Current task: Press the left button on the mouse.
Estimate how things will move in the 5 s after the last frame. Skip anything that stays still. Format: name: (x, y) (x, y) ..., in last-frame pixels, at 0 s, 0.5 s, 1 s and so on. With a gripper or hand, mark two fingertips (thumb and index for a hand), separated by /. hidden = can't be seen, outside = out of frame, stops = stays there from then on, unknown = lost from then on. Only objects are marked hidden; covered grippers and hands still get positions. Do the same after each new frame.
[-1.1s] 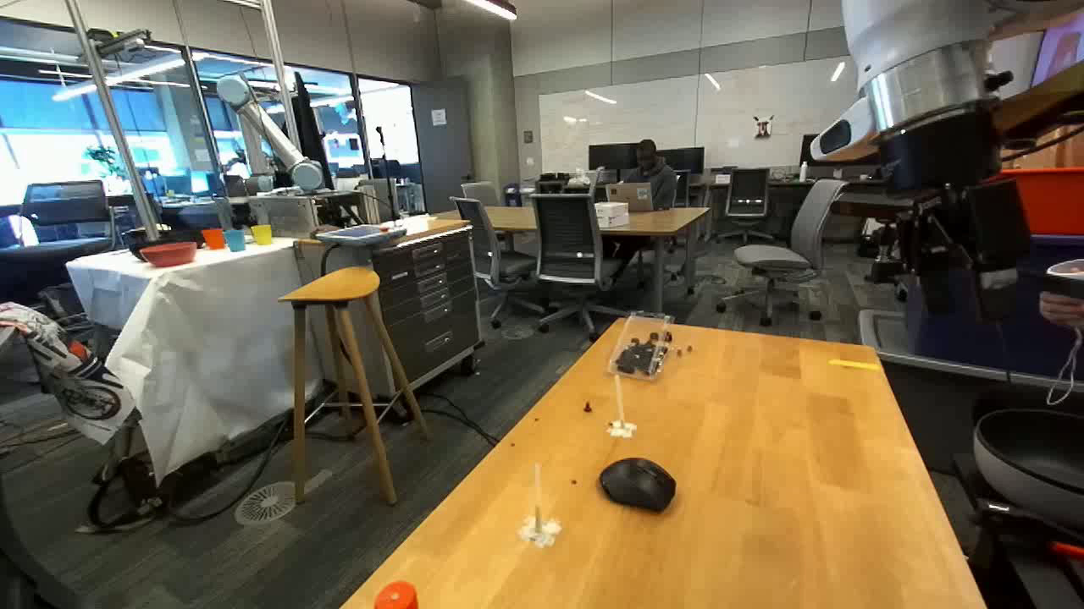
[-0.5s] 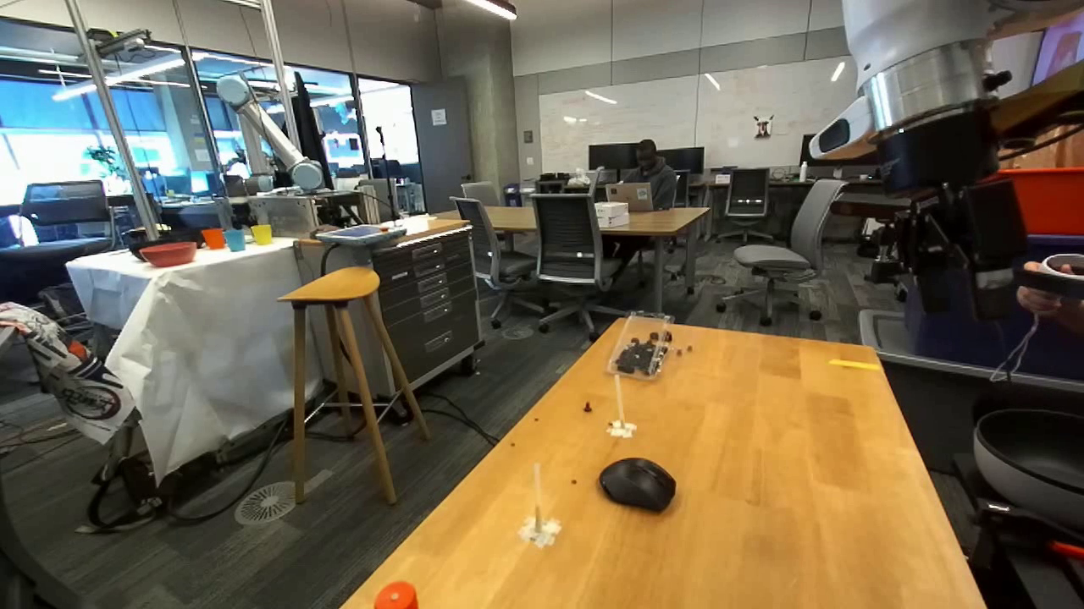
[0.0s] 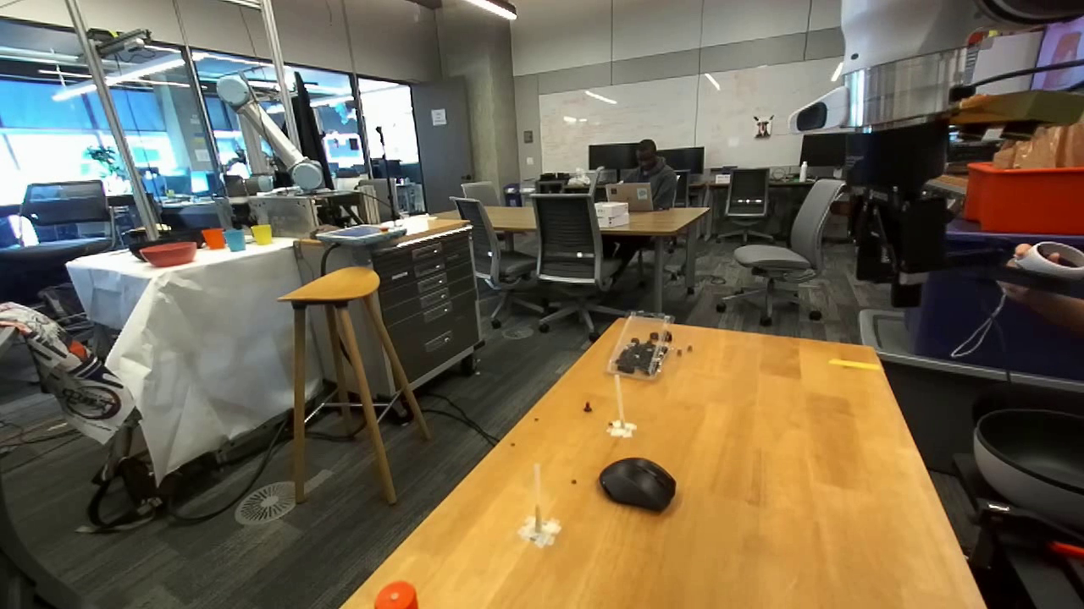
human hand: (1020, 250)/(1006, 276) (1022, 305)/(1029, 329) (987, 316)/(986, 335) (963, 350)/(965, 370) (951, 370)/(954, 391) (942, 387)/(947, 408) (935, 403)/(941, 422) (931, 411)/(936, 431) (933, 401)/(941, 420) (947, 365)/(949, 382) (966, 317)/(956, 332)
gripper: (869, 279)/(904, 305) (856, 274)/(886, 300) (778, 268)/(786, 291) (732, 313)/(732, 315) (714, 374)/(713, 378) (684, 414)/(684, 419) (666, 447)/(666, 453) (665, 466)/(665, 472) (660, 470)/(661, 475) (659, 473)/(659, 478) (660, 437)/(659, 442)

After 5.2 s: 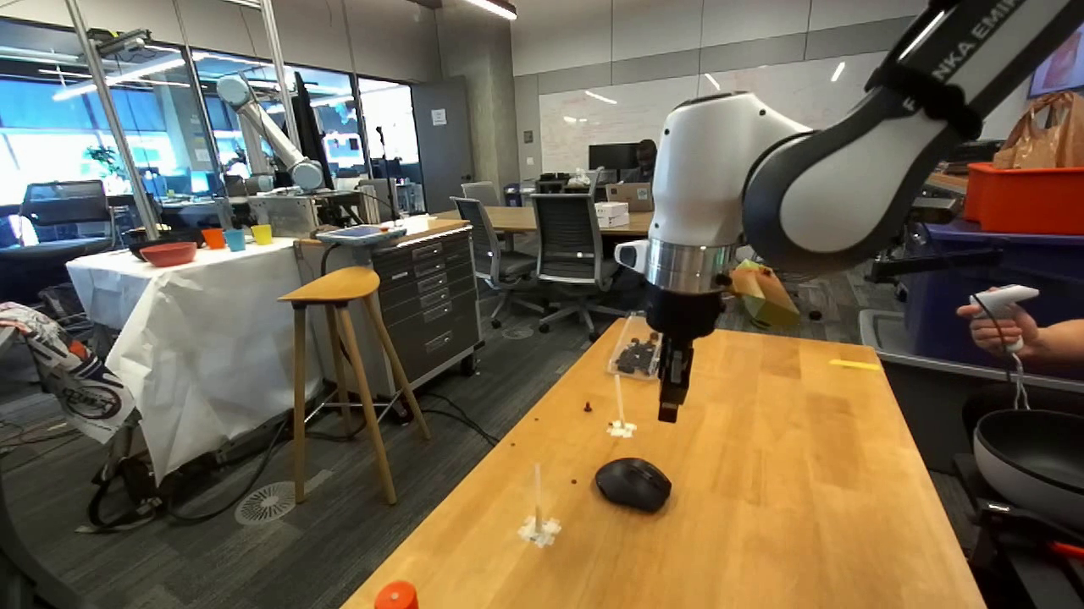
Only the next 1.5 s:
human hand: (974, 298)/(959, 311) (983, 279)/(960, 284) (987, 270)/(963, 272) (1005, 265)/(964, 272)
gripper: (667, 416)/(667, 420) (688, 353)/(689, 357) (691, 302)/(695, 313) (691, 275)/(700, 296)

